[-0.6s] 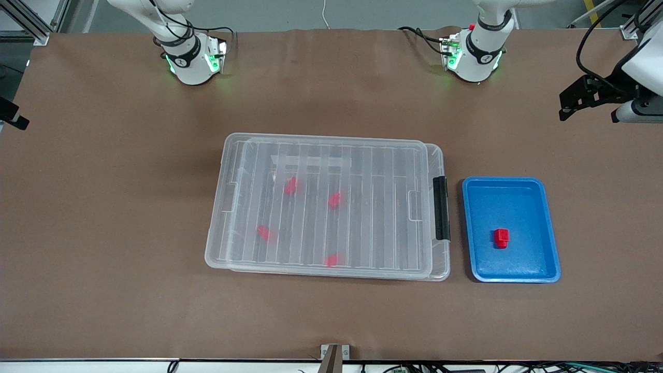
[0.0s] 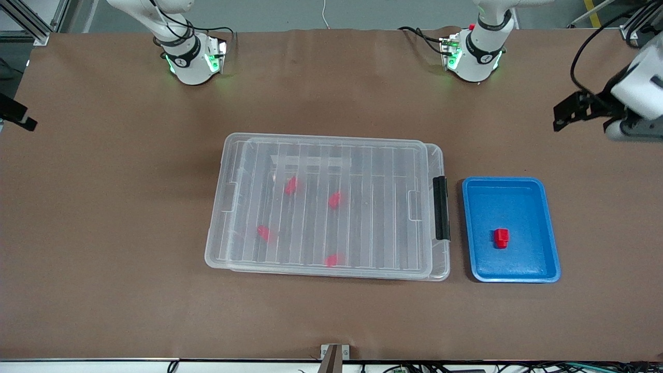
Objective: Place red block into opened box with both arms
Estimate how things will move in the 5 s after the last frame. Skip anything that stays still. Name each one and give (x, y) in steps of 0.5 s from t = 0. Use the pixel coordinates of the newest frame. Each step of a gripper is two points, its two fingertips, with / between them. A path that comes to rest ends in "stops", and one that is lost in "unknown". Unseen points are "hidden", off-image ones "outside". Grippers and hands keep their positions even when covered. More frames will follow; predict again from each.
clear plastic lid: (322, 205) (322, 205) (322, 205) (322, 205) (313, 205) (278, 205) (254, 203) stops
red block: (501, 238) (501, 238) (501, 238) (501, 239) (501, 242) (508, 242) (491, 226) (457, 216) hidden hidden hidden
robot's left gripper: (556, 129)/(602, 130) (522, 197)/(560, 199) (504, 230)/(534, 231) (489, 234)/(512, 235) (492, 236)/(502, 237) (506, 239)/(519, 240) (481, 218)/(494, 218) (432, 204)/(445, 202) (399, 202)/(410, 200) (383, 202)/(394, 202) (384, 204)/(394, 205)
robot's right gripper: outside/(35, 127) (115, 164)/(153, 159) (195, 200)/(227, 195) (198, 201)/(228, 197) (188, 203)/(218, 199) (149, 201)/(181, 200) (121, 200)/(153, 199) (121, 200)/(153, 199) (89, 190)/(125, 192) outside/(40, 141) outside/(32, 135)

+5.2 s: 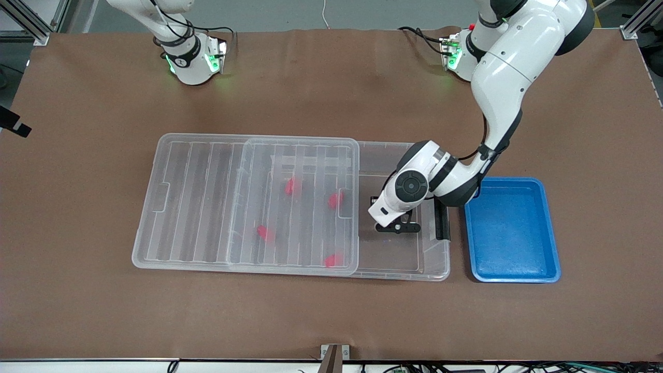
clear plastic lid: (252, 203) (252, 203) (252, 203) (252, 203) (252, 203) (261, 203) (291, 204) (316, 205) (322, 205) stops
robot's left gripper: (383, 205)/(393, 205) (380, 209)/(408, 209) (414, 203)/(451, 199) (487, 188)/(531, 183) (528, 158)/(576, 154) (556, 128)/(603, 126) (550, 114)/(595, 112) (549, 112)/(594, 110) (548, 110)/(593, 109) (548, 103)/(593, 102) (550, 103)/(595, 102)
robot's right gripper: outside/(28, 133) outside/(29, 133) (5, 132)/(42, 137) (85, 189)/(97, 188) (132, 197)/(132, 197) (153, 197)/(153, 197) (183, 196)/(184, 195) (214, 195)/(214, 195) (211, 196)/(215, 195) (96, 186)/(127, 186) (16, 129)/(56, 134)

